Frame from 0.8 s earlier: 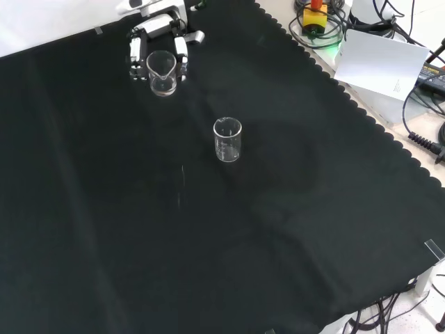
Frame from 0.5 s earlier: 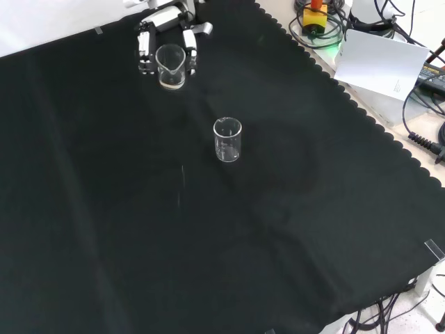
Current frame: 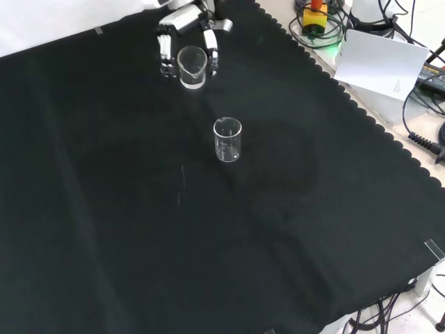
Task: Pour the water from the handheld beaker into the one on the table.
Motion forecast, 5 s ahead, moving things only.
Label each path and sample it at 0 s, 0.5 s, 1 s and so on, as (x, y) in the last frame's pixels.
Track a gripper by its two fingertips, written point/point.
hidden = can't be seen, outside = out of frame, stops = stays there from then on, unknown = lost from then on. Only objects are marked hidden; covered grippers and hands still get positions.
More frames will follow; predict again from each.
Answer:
clear glass beaker with spout: (193, 68) (207, 79) (217, 89) (220, 95) (220, 98) (221, 99) (222, 99) (224, 99) stops
white and black two-finger gripper: (170, 74)/(213, 73) (184, 87)/(228, 85) (194, 98)/(238, 95) (197, 107)/(240, 102) (197, 109)/(240, 103) (198, 110)/(241, 103) (199, 110)/(243, 103) (200, 110)/(245, 102) (202, 111)/(246, 103) stops

